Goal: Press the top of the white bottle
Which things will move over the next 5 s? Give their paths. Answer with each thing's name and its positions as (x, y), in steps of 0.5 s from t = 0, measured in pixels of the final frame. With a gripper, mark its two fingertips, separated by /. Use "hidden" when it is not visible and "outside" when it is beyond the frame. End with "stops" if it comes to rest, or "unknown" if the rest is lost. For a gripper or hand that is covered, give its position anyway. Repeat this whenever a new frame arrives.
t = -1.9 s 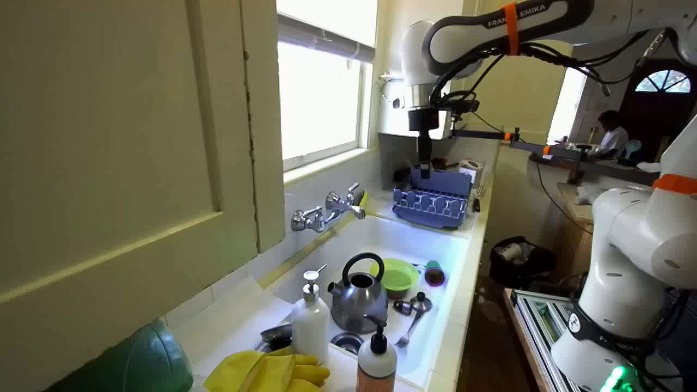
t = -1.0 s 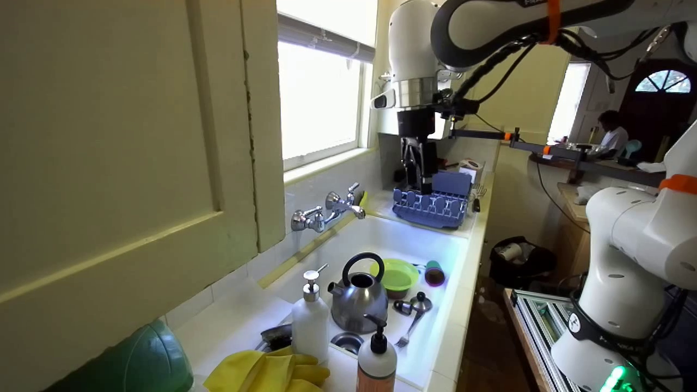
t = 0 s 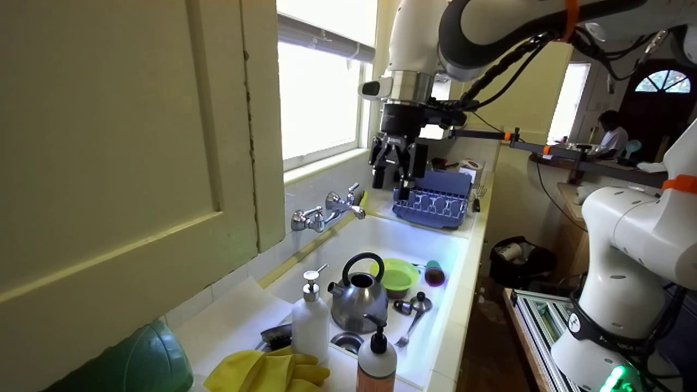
gripper: (378, 189)/(401, 200) (360, 214)/(378, 223) (362, 230)/(370, 234) (365, 231)/(366, 231) (365, 231)/(365, 231) (359, 232)/(360, 233) (350, 246)/(350, 246) (333, 259)/(333, 259) (320, 263)/(320, 263) (307, 268)/(307, 268) (300, 273)/(300, 274)

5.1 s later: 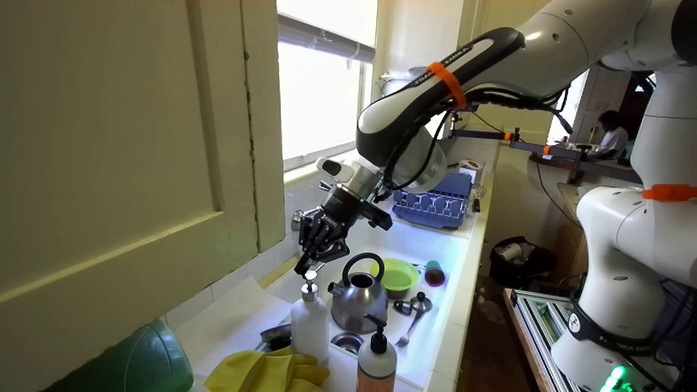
gripper: (299, 273)/(299, 274) (299, 274)/(299, 274) (300, 273)/(300, 274) (301, 272)/(301, 272) (302, 271)/(302, 271) (303, 276)/(304, 276) (305, 272)/(306, 272) (310, 273)/(310, 274) (310, 274)/(311, 274) (318, 273)/(319, 274) (320, 274)/(321, 274)

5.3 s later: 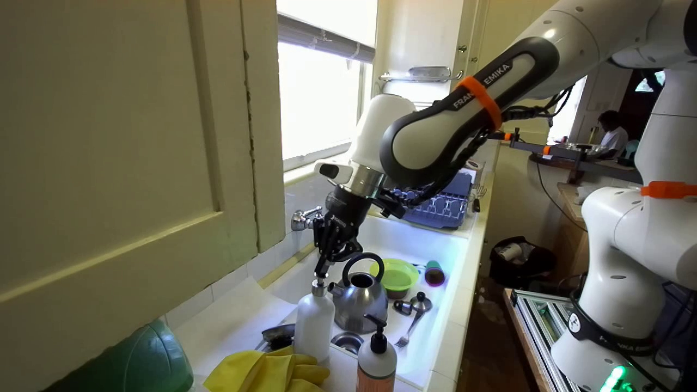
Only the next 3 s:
gripper: (320, 274)/(320, 274) (313, 279)/(313, 279) (309, 279)/(309, 279) (306, 276)/(306, 276) (303, 271)/(309, 277) (316, 221)/(332, 237) (391, 184)/(411, 193)

